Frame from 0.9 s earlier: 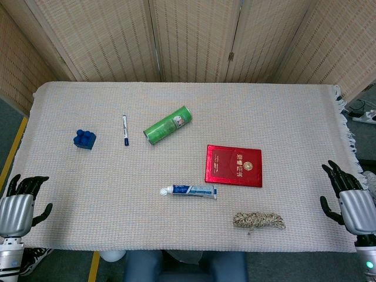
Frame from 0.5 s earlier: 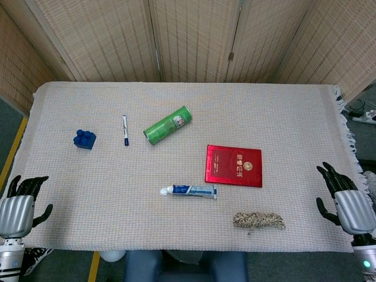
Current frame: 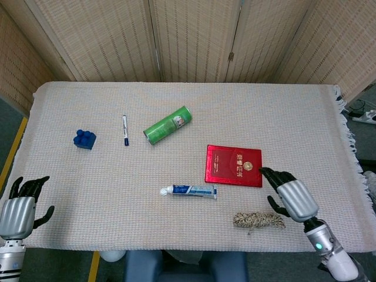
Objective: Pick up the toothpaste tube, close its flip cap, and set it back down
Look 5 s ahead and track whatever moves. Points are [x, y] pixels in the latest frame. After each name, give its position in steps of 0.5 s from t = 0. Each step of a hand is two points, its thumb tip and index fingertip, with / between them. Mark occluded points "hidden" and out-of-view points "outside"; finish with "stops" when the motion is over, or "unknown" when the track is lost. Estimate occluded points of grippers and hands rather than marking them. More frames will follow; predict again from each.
blue and white toothpaste tube: [190, 191] [190, 191] [190, 191] [190, 191] [190, 192] [186, 192] [179, 192] [175, 193] [169, 195] [166, 197] [165, 199]
left robot hand: [53, 207]/[49, 177] [50, 210]/[47, 182] [49, 212]/[46, 184] [49, 213]/[46, 184] [47, 213]/[44, 185] [52, 206]/[50, 177] [78, 189]/[77, 158] [112, 188]/[118, 156] [130, 194]/[139, 163] [137, 198]/[147, 166] [144, 199]/[155, 167]
right robot hand: [269, 197]/[260, 170] [220, 202]/[207, 176] [200, 200]/[190, 180] [194, 198]/[185, 182] [192, 197]/[186, 184] [188, 196]/[183, 184] [182, 198]/[178, 186] [180, 200]/[177, 186] [174, 200]/[171, 187] [171, 203]/[168, 190] [168, 206]/[165, 192]

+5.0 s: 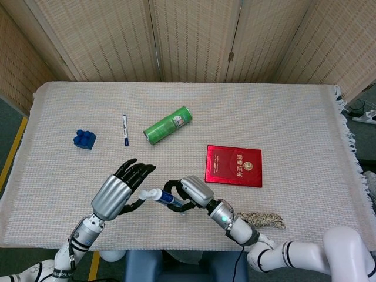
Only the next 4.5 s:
blue and white toothpaste tube: [165, 199] [166, 199] [166, 199] [154, 202] [144, 203] [142, 203] [146, 203] [161, 198] [174, 191] [175, 189]
left robot hand: [144, 199]/[155, 167] [146, 197]/[157, 164] [148, 199]/[153, 159] [148, 199]/[155, 159] [153, 200]/[160, 162] [157, 202]/[162, 165] [154, 201]/[158, 164] [141, 198]/[144, 160] [127, 193]/[128, 157] [109, 190]/[102, 152]
right robot hand: [168, 206]/[165, 192] [169, 206]/[166, 192] [168, 206]/[165, 192] [157, 210]/[154, 195] [146, 211]/[144, 196] [144, 211]/[141, 197] [148, 211]/[144, 196] [162, 204]/[157, 191] [176, 194]/[164, 177] [201, 181]/[186, 160]

